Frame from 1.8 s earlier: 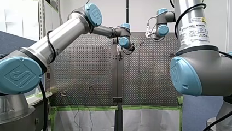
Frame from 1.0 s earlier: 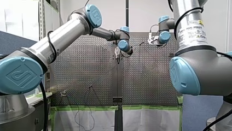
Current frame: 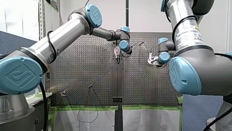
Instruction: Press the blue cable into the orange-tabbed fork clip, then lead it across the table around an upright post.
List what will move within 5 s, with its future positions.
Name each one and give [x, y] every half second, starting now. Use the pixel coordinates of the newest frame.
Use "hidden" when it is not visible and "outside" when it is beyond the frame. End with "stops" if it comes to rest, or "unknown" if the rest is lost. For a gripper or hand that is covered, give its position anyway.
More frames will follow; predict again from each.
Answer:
blue cable: [99, 81] [102, 79] [105, 77] [108, 75] [110, 74] [111, 73] [113, 73] stops
robot's right gripper: [159, 64] [160, 70] [163, 78] [168, 84] [171, 90] [173, 91] [174, 96] stops

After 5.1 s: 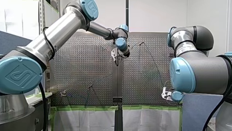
robot's left gripper: [127, 54] [128, 53] [131, 50] [134, 38] [136, 34] [141, 39] [140, 39] [138, 39] [134, 40] stops

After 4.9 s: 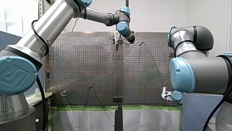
robot's left gripper: [133, 40] [133, 40] [131, 38] [127, 32] [127, 25] [124, 19] [123, 24] [121, 31] [120, 36] [118, 42] [115, 51]

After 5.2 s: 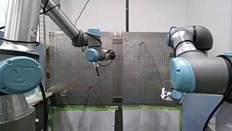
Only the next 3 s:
robot's left gripper: [114, 54] [109, 63] [105, 71] stops

